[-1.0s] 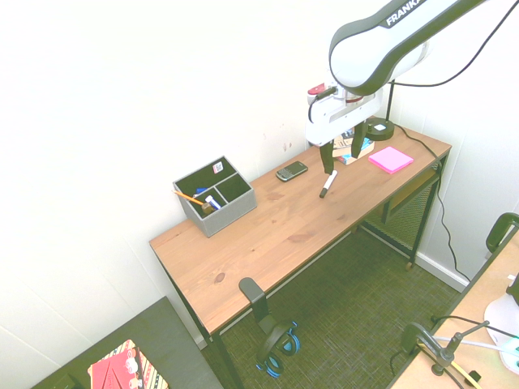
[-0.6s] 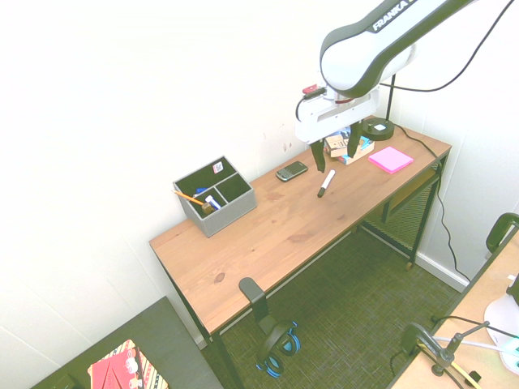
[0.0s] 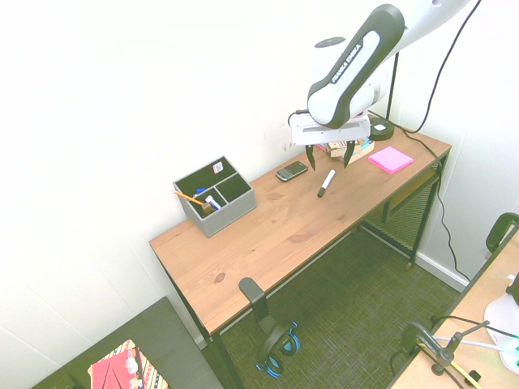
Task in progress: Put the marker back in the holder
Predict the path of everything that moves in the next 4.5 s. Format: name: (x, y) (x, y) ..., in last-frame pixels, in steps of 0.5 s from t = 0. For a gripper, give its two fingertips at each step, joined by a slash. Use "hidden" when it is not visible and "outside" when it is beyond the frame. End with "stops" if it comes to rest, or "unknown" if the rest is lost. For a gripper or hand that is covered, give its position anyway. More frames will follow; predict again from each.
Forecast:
white marker with black cap: (326, 184) (326, 184) (326, 184) (322, 182) (314, 179) (294, 175) (251, 177) (237, 184) (239, 191) (233, 201)
robot gripper: (315, 170)/(345, 168) (305, 183)/(333, 183) (300, 191)/(327, 192) (306, 189)/(321, 190) (310, 187)/(315, 188) (291, 181)/(295, 182) (244, 181)/(248, 184) (229, 188)/(233, 191) (233, 190)/(238, 194) (230, 188)/(241, 195)

